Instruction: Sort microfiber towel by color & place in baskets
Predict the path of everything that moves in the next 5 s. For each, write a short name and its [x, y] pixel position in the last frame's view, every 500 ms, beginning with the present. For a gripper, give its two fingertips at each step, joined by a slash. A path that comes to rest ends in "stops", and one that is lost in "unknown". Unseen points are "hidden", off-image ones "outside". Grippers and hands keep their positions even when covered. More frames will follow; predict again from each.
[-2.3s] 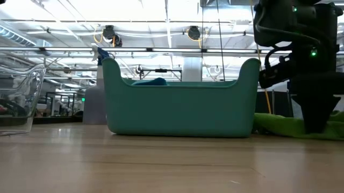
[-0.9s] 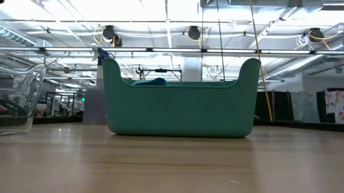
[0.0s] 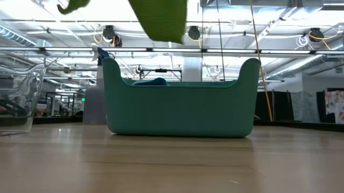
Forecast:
green microfiber towel: [153, 8] [142, 6] [129, 3] [120, 4] [115, 4] [109, 2] [97, 3] [52, 4] hidden hidden hidden

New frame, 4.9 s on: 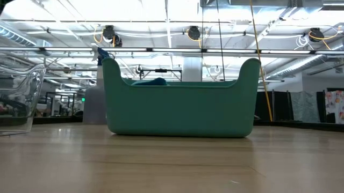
green microfiber towel: hidden hidden [8, 38] [8, 54] [9, 80] [10, 104] [10, 107] stops

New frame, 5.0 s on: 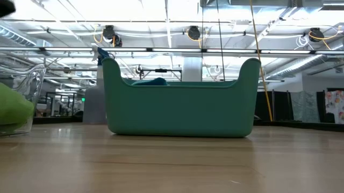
robot's left gripper: outside [50, 15]/[45, 16] [65, 24]/[63, 25] [67, 2]/[66, 2] [80, 9]/[79, 9] [84, 29]/[83, 29] [81, 25]/[80, 25] [81, 24]/[80, 24] [81, 24]/[80, 24] [82, 25]/[82, 25] [95, 11]/[92, 6]
robot's right gripper: outside [123, 6]/[138, 13] [145, 50]/[156, 55] [148, 92]/[160, 95] [147, 95]/[159, 97] [144, 101]/[157, 103] [145, 112]/[158, 112] [148, 125]/[157, 125] [152, 124]/[152, 124] [146, 68]/[146, 68] outside

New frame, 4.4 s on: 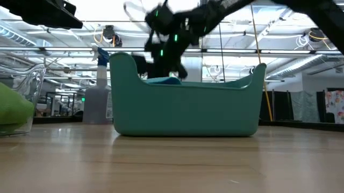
green microfiber towel: hidden hidden [91, 47] [98, 55] [93, 51] [91, 49] [94, 28] [85, 29] [80, 29] [71, 31] [61, 32]
robot's left gripper: [81, 25]/[80, 25] [95, 13]/[93, 11] outside outside outside [95, 2]/[94, 1] outside outside outside outside outside
robot's right gripper: [147, 84]/[147, 84] outside outside outside outside outside outside outside outside outside outside

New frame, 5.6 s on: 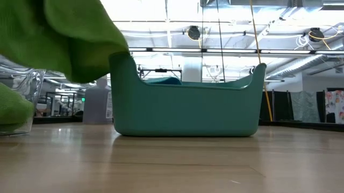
green microfiber towel: [58, 33] [22, 37] [6, 62] [6, 54] [41, 12] hidden hidden hidden [1, 6] [34, 20] [59, 22]

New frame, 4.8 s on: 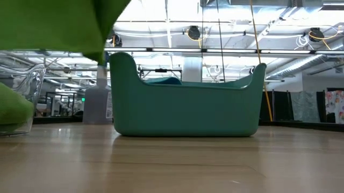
green microfiber towel: [56, 23] [63, 21] [70, 20] [45, 12] [21, 15] [49, 22] [63, 58] [67, 63] [74, 54] [69, 33] [67, 25]
robot's right gripper: outside outside outside outside outside outside outside outside outside/[81, 14] outside [29, 2]/[72, 23]

